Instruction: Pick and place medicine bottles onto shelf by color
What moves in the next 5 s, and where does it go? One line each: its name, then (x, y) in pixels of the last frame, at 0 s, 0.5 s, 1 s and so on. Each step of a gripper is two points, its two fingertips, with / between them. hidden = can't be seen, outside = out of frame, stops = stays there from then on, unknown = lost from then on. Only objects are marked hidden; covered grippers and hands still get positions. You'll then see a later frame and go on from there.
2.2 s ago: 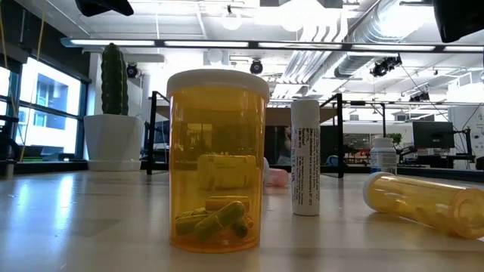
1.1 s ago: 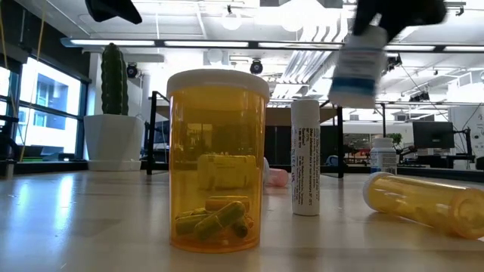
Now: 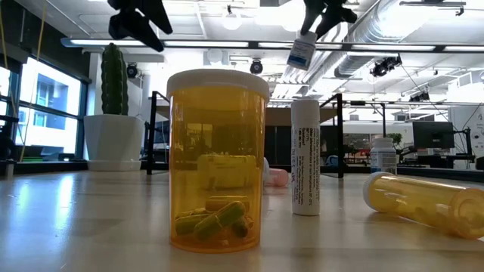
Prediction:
white bottle with blue label: (302, 51) (307, 61) (310, 83) (310, 90) (310, 92) stops
robot's left gripper: (162, 51)/(170, 36) (164, 58)/(174, 45) (164, 58)/(174, 45) (164, 58)/(174, 45) (164, 57)/(173, 44) (161, 51)/(170, 34) (176, 2)/outside outside outside outside outside
robot's right gripper: (303, 36)/(312, 42) (300, 46)/(307, 51) (308, 69)/(315, 74) (306, 81)/(313, 85) (305, 82)/(313, 86) (305, 74)/(316, 80) (306, 45)/(318, 55) (307, 19)/(318, 33) (307, 7)/(319, 22) (308, 1)/(319, 17) (309, 1)/(319, 17)

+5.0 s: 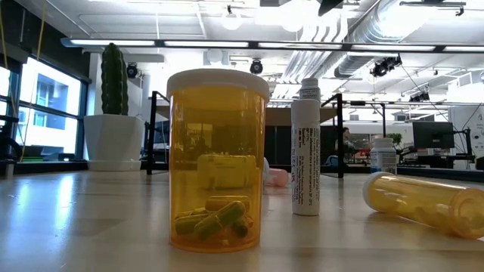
amber bottle with green capsules: (217, 160) (217, 160) (217, 160) (217, 160) (222, 160) (223, 160) (223, 159) (226, 137) (237, 53) (233, 43) (224, 52)
robot's left gripper: outside outside (256, 74)/(240, 2) (245, 101)/(227, 55) (239, 128)/(221, 105) (251, 136)/(241, 116) (249, 135)/(242, 122) (255, 122)/(249, 101) (252, 46)/(250, 18) (237, 39)/(243, 26) (225, 48)/(233, 41)
robot's right gripper: (309, 1)/(319, 17) (309, 2)/(319, 18) (308, 2)/(319, 18) (308, 2)/(319, 18) (308, 4)/(319, 18) (307, 4)/(319, 18) (307, 4)/(319, 18) (307, 5)/(319, 19) (306, 12)/(319, 24) (301, 20)/(314, 30) (294, 25)/(306, 33)

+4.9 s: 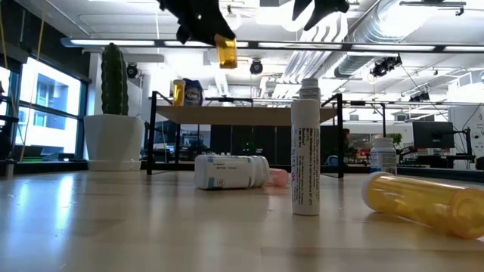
amber bottle with green capsules: (226, 50) (216, 58) (223, 78) (223, 92) (223, 92) (225, 90) (228, 89) (228, 92) stops
robot's left gripper: (226, 47)/(233, 40) (215, 55)/(224, 49) (223, 75)/(232, 71) (220, 89)/(229, 86) (225, 87)/(233, 83) (223, 86)/(232, 83) (228, 85)/(236, 82) (227, 91)/(236, 89) (224, 83)/(236, 78) (225, 50)/(235, 40) (214, 38)/(216, 22)
robot's right gripper: (293, 23)/(305, 31) (297, 31)/(309, 38) (299, 36)/(311, 42) (300, 37)/(312, 42) (302, 38)/(314, 43) (302, 38)/(314, 43) (302, 38)/(314, 43) (302, 38)/(314, 43) (300, 36)/(312, 43) (300, 34)/(311, 42) (301, 22)/(313, 34)

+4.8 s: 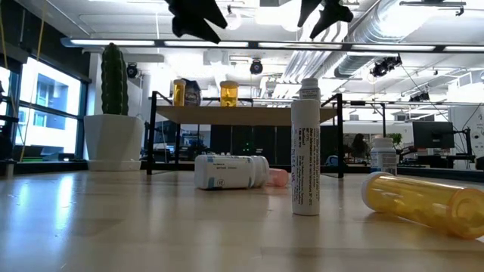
robot's left gripper: (219, 42)/(225, 28) (198, 32)/(190, 10) (153, 31)/outside (112, 15)/outside outside outside outside outside outside outside outside
robot's right gripper: (299, 28)/(310, 38) (307, 7)/(320, 22) outside/(328, 12) outside/(315, 6) outside outside outside (304, 92)/(281, 105) (309, 111)/(291, 117) (310, 124)/(296, 128) (308, 123)/(298, 128)

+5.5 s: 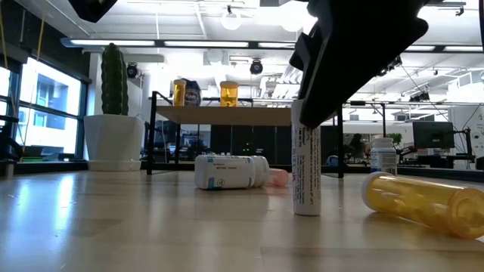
slim white medicine tube: (306, 157) (257, 114) (217, 66) (206, 42) (219, 38) (256, 60) (274, 83) (272, 97) (273, 99) (275, 100) (278, 101)
robot's left gripper: outside outside outside outside (178, 20)/outside (184, 42)/(191, 29) (183, 50)/(193, 41) stops
robot's right gripper: (309, 123)/(303, 126) (264, 84)/(266, 90) (216, 40)/(222, 47) (206, 25)/(211, 31) (219, 23)/(222, 26) (254, 51)/(256, 52) (276, 72)/(278, 74) (270, 90)/(273, 91) (271, 94)/(273, 96) (274, 99)/(276, 100) (277, 102)/(280, 104)

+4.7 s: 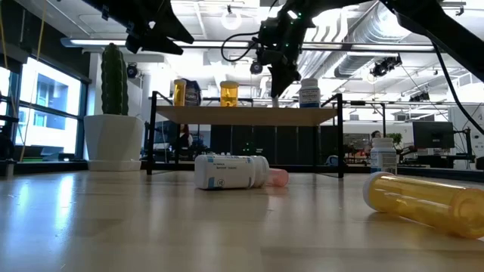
robot's left gripper: (184, 53)/(194, 43) (184, 53)/(194, 43) (184, 53)/(194, 43) (184, 53)/(194, 43) (187, 51)/(194, 37) (181, 39)/(182, 20) (169, 28)/(161, 2) (167, 25)/outside (166, 26)/outside (166, 30)/outside (166, 32)/(166, 1)
robot's right gripper: (275, 99)/(277, 100) (276, 100)/(280, 103) (273, 100)/(277, 102) (273, 84)/(277, 87) (275, 57)/(280, 62) (280, 30)/(284, 37) (296, 14)/(300, 20) (349, 14)/(356, 23) (408, 35)/(418, 43) outside outside

